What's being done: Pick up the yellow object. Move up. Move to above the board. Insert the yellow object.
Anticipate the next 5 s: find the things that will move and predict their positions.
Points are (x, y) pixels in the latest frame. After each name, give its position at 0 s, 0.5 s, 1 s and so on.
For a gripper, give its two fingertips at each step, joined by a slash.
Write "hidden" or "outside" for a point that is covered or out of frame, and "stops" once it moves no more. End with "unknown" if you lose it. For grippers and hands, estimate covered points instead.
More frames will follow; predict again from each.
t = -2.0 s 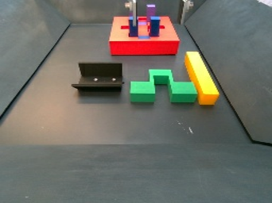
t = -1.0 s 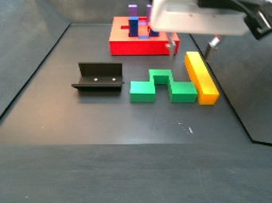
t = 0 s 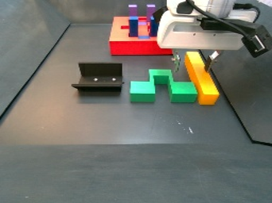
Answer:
yellow rectangular bar: (201, 78) (201, 78) (201, 78) (201, 78) (201, 78) (201, 78) (201, 78) (205, 73) (218, 39) (228, 12) hidden
gripper: (175, 69)/(204, 70) (181, 67)/(210, 67) (184, 72)/(212, 72) (184, 74)/(213, 74) (192, 73)/(204, 73) (192, 74)/(205, 74) (190, 74)/(203, 74) (192, 73)/(205, 73) (195, 54)/(209, 54) outside outside

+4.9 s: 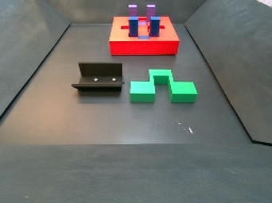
yellow rectangular bar: hidden hidden hidden hidden (137, 0) (139, 4) (142, 7) (142, 7) (143, 8) (143, 11) (143, 15)
gripper: outside outside outside outside outside outside (137, 4)/(147, 4) (136, 7)/(147, 7) (135, 7)/(146, 7) (136, 11)/(146, 10) (136, 17)/(145, 16)

